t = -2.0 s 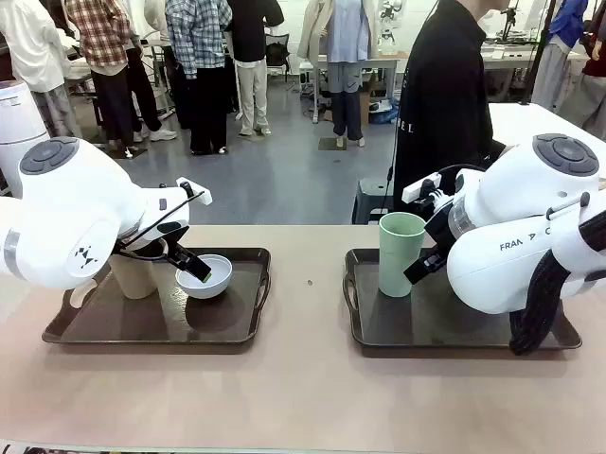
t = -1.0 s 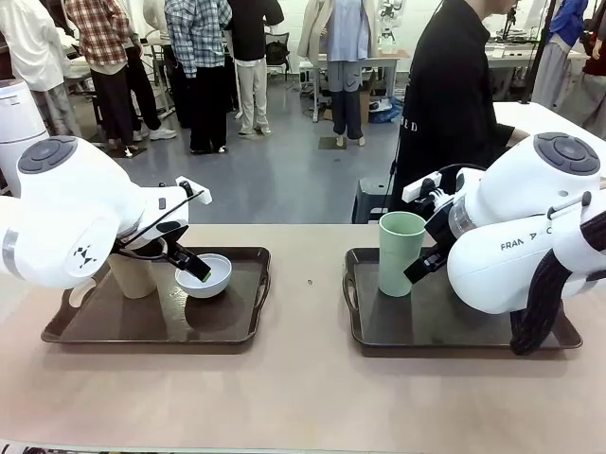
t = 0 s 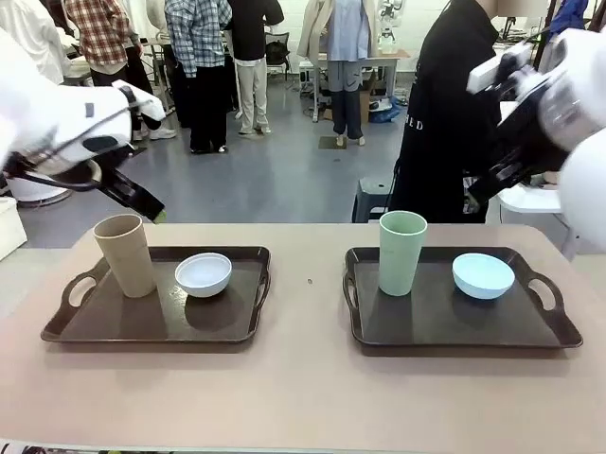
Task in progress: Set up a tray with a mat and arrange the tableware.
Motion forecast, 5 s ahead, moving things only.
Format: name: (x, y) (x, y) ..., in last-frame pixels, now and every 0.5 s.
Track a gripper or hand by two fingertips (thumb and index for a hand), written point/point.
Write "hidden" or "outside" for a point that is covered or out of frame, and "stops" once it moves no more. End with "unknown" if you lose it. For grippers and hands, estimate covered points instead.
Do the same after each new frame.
teal cloth mat: hidden hidden (544, 142) (545, 140) (533, 128) (512, 129) (500, 134) (488, 137) (465, 149) (430, 171) (418, 188)
hand on the left: outside outside (547, 129)/(551, 135) (561, 127)/(562, 134) (559, 120)/(561, 128) (536, 129)/(540, 140) (515, 134)/(517, 144) (496, 134)/(496, 144) (454, 145)/(451, 155) (411, 162)/(403, 173) (395, 177)/(386, 189)
hand on the right: outside outside outside outside outside outside (504, 116)/(500, 125) (495, 120)/(491, 130) (480, 132)/(475, 141) (452, 150)/(451, 161) (448, 163)/(447, 176)
robot's left gripper: (164, 220)/(126, 195) (187, 229)/(151, 207) (149, 254)/(112, 245) (156, 222)/(122, 220) (68, 171)/(59, 198) outside/(8, 170) outside/(2, 167) stops
robot's right gripper: (514, 171)/(469, 200) (482, 195)/(442, 221) (566, 267)/(520, 282) (544, 242)/(509, 239) outside outside outside stops

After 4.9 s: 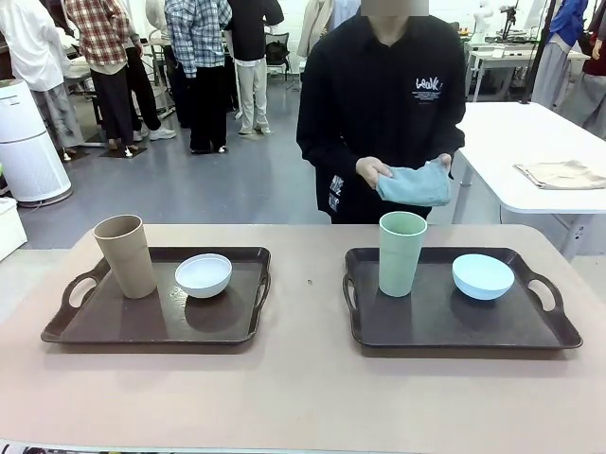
teal cloth mat: (414, 184) (433, 201) (439, 207) (439, 207) (435, 205) (428, 194) (423, 175) (415, 158) (407, 164) (404, 174) (406, 175)
hand on the left: (392, 174)/(383, 185) (405, 191)/(394, 202) (413, 194)/(401, 205) (413, 192)/(400, 204) (409, 189)/(396, 201) (402, 184)/(390, 196) (397, 179)/(387, 191) (398, 172)/(391, 190) (401, 147)/(402, 149) (400, 133)/(403, 132) (392, 139)/(395, 149)
hand on the right: (442, 160)/(441, 172) (471, 175)/(469, 189) (477, 181)/(477, 195) (476, 181)/(477, 195) (471, 180)/(472, 194) (458, 168)/(462, 180) (443, 147)/(450, 156) (433, 128)/(433, 138) (420, 127)/(416, 138) (412, 133)/(411, 143) (418, 135)/(419, 144)
robot's left gripper: outside outside outside outside outside outside/(0, 167) (127, 128)/(114, 136) (126, 128)/(115, 136) (262, 159)/(249, 138) (316, 217)/(309, 186) (315, 196)/(307, 165)
robot's right gripper: outside outside outside outside outside outside outside/(595, 171) outside/(600, 178) (569, 226)/(533, 223) (557, 243)/(517, 234) (553, 238)/(513, 231)

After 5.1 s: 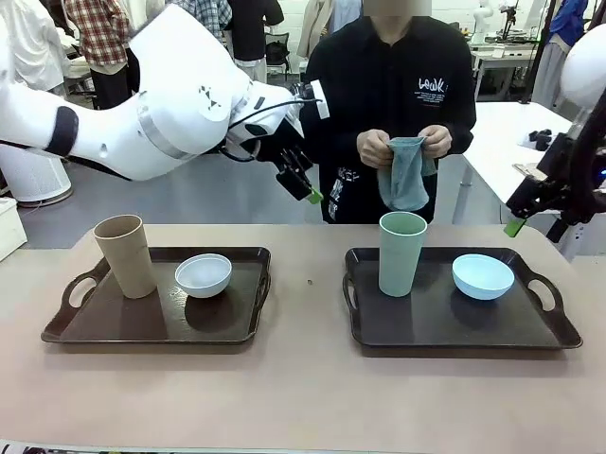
green cup: (401, 253) (401, 253) (401, 253) (401, 253) (401, 253) (404, 253) (408, 252) (411, 251) (414, 250) stops
teal cloth mat: (406, 174) (407, 170) (414, 163) (416, 145) (399, 152) (387, 163) (392, 166) (403, 166) (406, 166) (399, 168) (396, 168)
hand on the left: (389, 141)/(393, 152) (385, 145)/(388, 150) (367, 139)/(372, 148) (363, 107)/(367, 113) (381, 88)/(387, 90) (396, 103)/(412, 91) (399, 111)/(414, 101) (402, 117)/(411, 114) (402, 122)/(406, 124) (393, 125)/(397, 130) (384, 123)/(389, 132)
hand on the right: (420, 135)/(422, 145) (441, 137)/(445, 143) (461, 128)/(464, 132) (469, 115)/(471, 121) (437, 149)/(436, 156) (408, 122)/(402, 131) (408, 113)/(401, 124) (417, 115)/(413, 124) (418, 117)/(417, 125) (405, 119)/(405, 126) (405, 119)/(404, 127)
robot's left gripper: (320, 201)/(313, 171) (348, 222)/(345, 199) (352, 219)/(349, 195) (367, 253)/(368, 227) (373, 255)/(371, 227) (381, 256)/(378, 229) (394, 264)/(389, 238) (406, 266)/(401, 241) (417, 270)/(413, 245) (419, 269)/(416, 247) (423, 261)/(422, 256)
robot's right gripper: (551, 240)/(510, 235) (531, 247)/(487, 245) (539, 249)/(493, 249) (541, 264)/(495, 265) (537, 263)/(492, 265) (525, 264)/(483, 267) (521, 270)/(480, 271) (519, 270)/(478, 271) (516, 273)/(476, 273) (498, 276)/(489, 277) (497, 275)/(490, 275)

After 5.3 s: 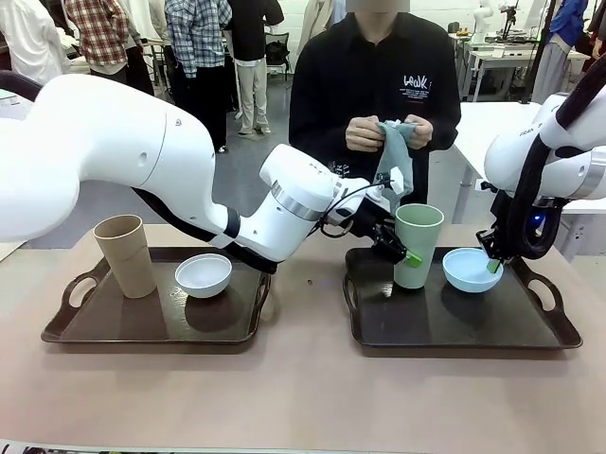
green cup: (417, 246) (410, 208) (402, 170) (399, 166) (401, 164) (401, 164) (401, 164) (401, 164) (401, 164) (401, 164) (397, 183)
light blue bowl: (472, 270) (487, 238) (502, 207) (527, 185) (524, 189) (524, 189) (524, 189) (524, 189) (524, 189) (524, 189) (522, 207)
teal cloth mat: (395, 168) (387, 174) (379, 180) (395, 170) (421, 177) (445, 243) (458, 288) (467, 321) stops
hand on the left: (379, 121)/(384, 132) outside outside (316, 140)/(321, 149) (328, 157)/(331, 165) (354, 242)/(362, 258) (355, 279)/(355, 299) (348, 287)/(339, 308) (343, 244)/(336, 257) (348, 230)/(344, 240) (355, 215)/(356, 224)
hand on the right: (407, 118)/(405, 128) outside outside (478, 96)/(475, 106) (527, 125)/(525, 135) (579, 238)/(584, 248) (584, 281)/(597, 293) (562, 288)/(580, 301) (508, 245)/(522, 252) (491, 226)/(493, 229) (456, 218)/(458, 222)
robot's left gripper: (421, 262)/(418, 246) (413, 244)/(408, 223) (404, 191)/(398, 164) (400, 189)/(394, 162) (402, 187)/(396, 160) (403, 187)/(396, 160) (403, 187)/(396, 160) (403, 187)/(396, 160) (403, 187)/(396, 160) (403, 187)/(396, 160) (399, 195)/(392, 170)
robot's right gripper: (495, 271)/(493, 271) (494, 262)/(492, 263) (530, 204)/(528, 204) (555, 184)/(552, 184) (551, 188)/(548, 189) (551, 188)/(548, 188) (551, 188)/(548, 188) (551, 188)/(548, 188) (551, 188)/(548, 188) (551, 188)/(548, 188) (550, 196)/(548, 196)

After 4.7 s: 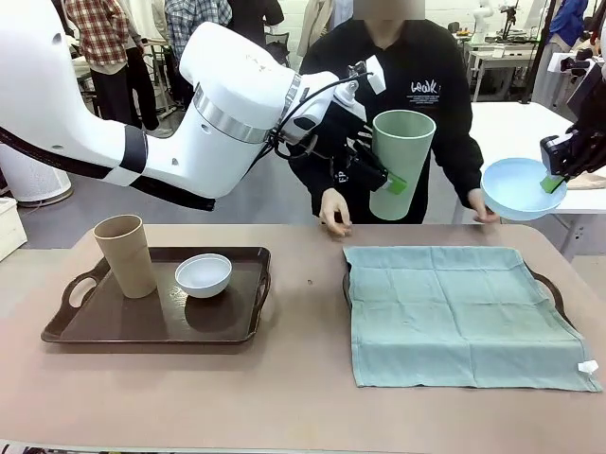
green cup: (401, 164) (394, 196) (397, 220) (405, 246) (408, 245) (407, 249) (405, 252) stops
light blue bowl: (524, 189) (521, 219) (515, 248) (505, 272) (495, 271) (488, 273) (487, 275) stops
hand on the left: (348, 223)/(346, 234) (360, 210)/(363, 218) outside outside outside outside outside (452, 187)/(454, 197) (515, 166)/(514, 176) (540, 162)/(539, 172) (549, 153)/(548, 165)
hand on the right: (483, 217)/(477, 220) (437, 219)/(445, 223) (442, 223)/(452, 228) (443, 223)/(452, 229) (437, 220)/(444, 226) (420, 209)/(427, 216) (428, 195)/(435, 203) (443, 181)/(450, 189) outside outside outside
robot's left gripper: (403, 187)/(396, 160) (398, 219)/(393, 197) (402, 237)/(399, 219) (403, 267)/(402, 244) (410, 262)/(410, 238) (407, 267)/(409, 244) (402, 276)/(404, 251) (397, 274)/(400, 249) (378, 272)/(376, 249) (342, 225)/(329, 200) (267, 183)/(240, 159)
robot's right gripper: (551, 188)/(548, 188) (547, 223)/(544, 223) (541, 250)/(539, 250) (529, 276)/(527, 276) (518, 271)/(516, 271) (508, 271)/(506, 271) (515, 275)/(499, 277) (513, 263)/(505, 264) (522, 243)/(515, 243) (575, 235)/(554, 236) outside/(579, 239)

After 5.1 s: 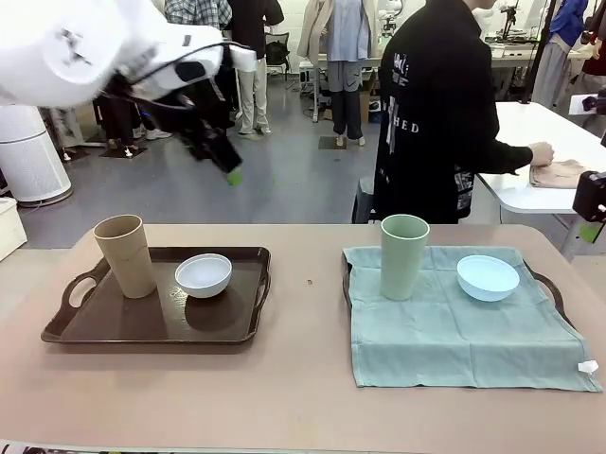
beige cloth mat: (565, 174) (517, 142) (479, 144) (445, 156) (413, 168) (390, 173) (374, 169) (333, 163) (279, 156) (240, 172) (231, 186)
hand on the left: (551, 151)/(549, 163) (530, 109)/(533, 117) (496, 112)/(496, 119) (460, 123)/(458, 131) (425, 134)/(424, 141) (401, 138)/(400, 146) (381, 133)/(378, 144) (336, 128)/(330, 139) (280, 121)/(272, 131) (241, 132)/(234, 145) (227, 147)/(222, 158)
hand on the right: outside (523, 96)/(529, 97) (493, 109)/(499, 112) (458, 121)/(463, 126) (424, 129)/(429, 138) (402, 134)/(405, 145) (384, 133)/(384, 144) (339, 129)/(336, 141) (281, 126)/(276, 139) (241, 136)/(235, 150) (231, 149)/(229, 163)
robot's left gripper: (243, 181)/(214, 158) (181, 178)/(142, 163) (194, 181)/(157, 165) (192, 180)/(154, 164) (95, 159)/(44, 162) (89, 150)/(43, 162) (38, 104)/(27, 144) (33, 89)/(24, 138) (37, 138)/(16, 184) (33, 126)/(15, 173) (33, 126)/(15, 174)
robot's right gripper: outside/(580, 236) outside/(592, 230) outside/(592, 230) outside/(592, 228) outside outside outside outside outside outside outside

